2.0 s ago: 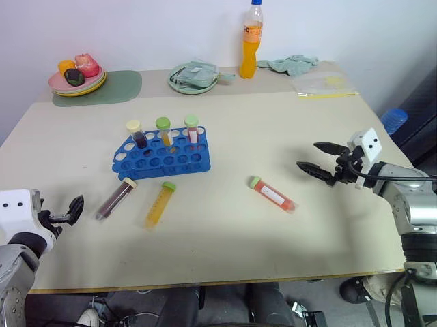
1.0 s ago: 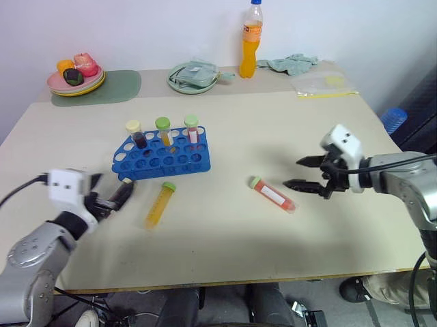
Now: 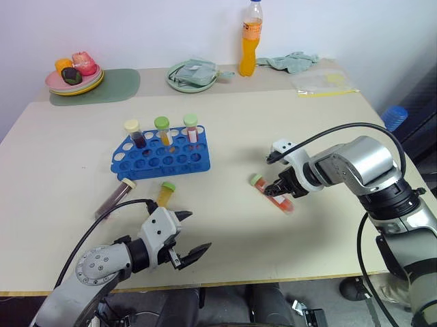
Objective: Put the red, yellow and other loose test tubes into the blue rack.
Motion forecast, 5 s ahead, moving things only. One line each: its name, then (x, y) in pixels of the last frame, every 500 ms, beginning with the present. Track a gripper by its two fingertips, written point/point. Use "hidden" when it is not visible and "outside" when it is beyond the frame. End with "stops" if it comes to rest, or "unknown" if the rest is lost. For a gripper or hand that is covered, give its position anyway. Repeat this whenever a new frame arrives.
red test tube with light green cap: (274, 195) (223, 141) (189, 137) (184, 139) (186, 140) (192, 147) stops
yellow test tube with green cap: (159, 205) (159, 205) (159, 205) (159, 205) (159, 205) (159, 205) (159, 205) (159, 205) (159, 205) (154, 155) (156, 137)
left gripper: (193, 213)/(212, 243) (148, 185)/(175, 200) (116, 177)/(148, 184) (111, 174)/(144, 182) (117, 171)/(149, 178) (119, 173)/(151, 180) (131, 182)/(157, 188) (150, 195)/(167, 201) (154, 198)/(167, 202) (148, 148)/(163, 151) (150, 132)/(163, 131)
right gripper: (264, 192)/(274, 186) (216, 142)/(228, 134) (182, 136)/(194, 129) (178, 138)/(189, 132) (180, 139)/(191, 133) (174, 140)/(192, 125) (187, 156)/(203, 136) (215, 193)/(222, 166) (218, 208)/(223, 179) (215, 213)/(219, 184) (209, 208)/(215, 181)

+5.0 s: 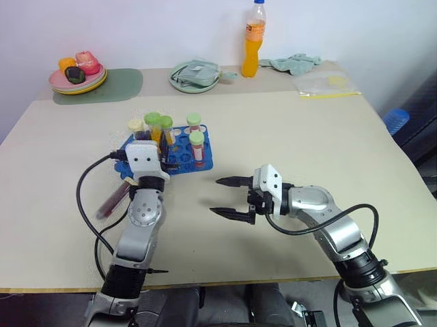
yellow test tube with green cap: (156, 137) (168, 138) (169, 151) stops
dark brown test tube with cream cap: (115, 199) (115, 199) (115, 199) (115, 199) (115, 199) (114, 198) (120, 177) (105, 131) (129, 141) (135, 150) (136, 153)
left gripper: (150, 132)/(163, 131) (161, 132)/(175, 131) (154, 138)/(187, 139) (103, 109)/(139, 110) (98, 189)/(118, 200) (110, 191)/(126, 200) (117, 172)/(129, 178) (97, 127)/(113, 124) (121, 133)/(134, 131) (126, 143)/(144, 143) (99, 159)/(130, 161)
right gripper: (209, 208)/(215, 181) (208, 209)/(214, 182) (208, 208)/(215, 182) (206, 210)/(212, 182) (203, 210)/(208, 181) (203, 210)/(208, 182) (203, 212)/(208, 184) (203, 214)/(208, 185) (202, 212)/(207, 184) (201, 211)/(207, 183) (225, 193)/(232, 167)

